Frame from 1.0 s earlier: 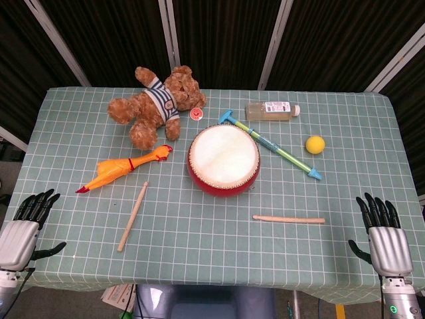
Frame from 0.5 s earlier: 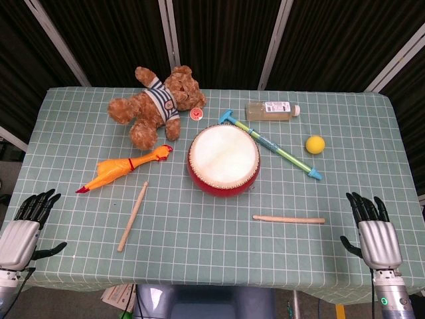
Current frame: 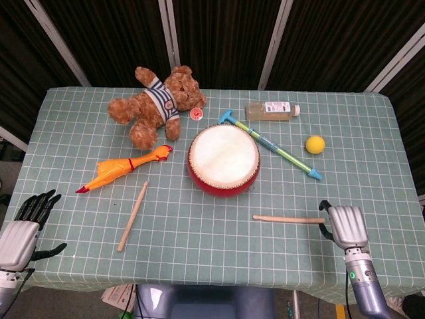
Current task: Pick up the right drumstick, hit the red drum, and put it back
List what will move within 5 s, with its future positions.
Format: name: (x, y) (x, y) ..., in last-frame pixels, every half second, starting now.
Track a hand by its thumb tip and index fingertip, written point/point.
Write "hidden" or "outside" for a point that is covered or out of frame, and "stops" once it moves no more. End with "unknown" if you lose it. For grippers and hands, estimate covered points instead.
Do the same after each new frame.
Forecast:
wooden drumstick: (289, 219) (289, 219) (289, 219) (289, 219) (289, 217) (293, 201) (306, 170) (299, 138) (281, 148) (274, 161) (286, 131)
right robot hand: (321, 225)/(321, 208) (311, 222)/(310, 214) (310, 222)/(309, 214) (310, 223)/(310, 216) (311, 221)/(311, 214) (316, 208)/(316, 200) (325, 185)/(328, 177) (310, 158)/(315, 151) (298, 163)/(301, 156) (302, 163)/(300, 151) (299, 148)/(304, 141)

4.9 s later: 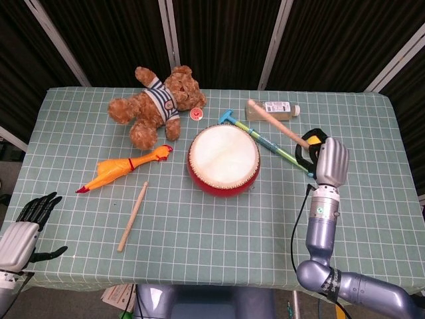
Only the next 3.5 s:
wooden drumstick: (285, 130) (292, 138) (274, 183) (280, 184) (303, 203) (296, 223) (291, 225) (290, 222)
right robot hand: (299, 146)/(303, 139) (302, 155)/(307, 148) (296, 177)/(294, 164) (303, 183)/(303, 174) (325, 209)/(326, 202) (318, 228)/(319, 222) (316, 229)/(316, 219) (320, 226)/(319, 203)

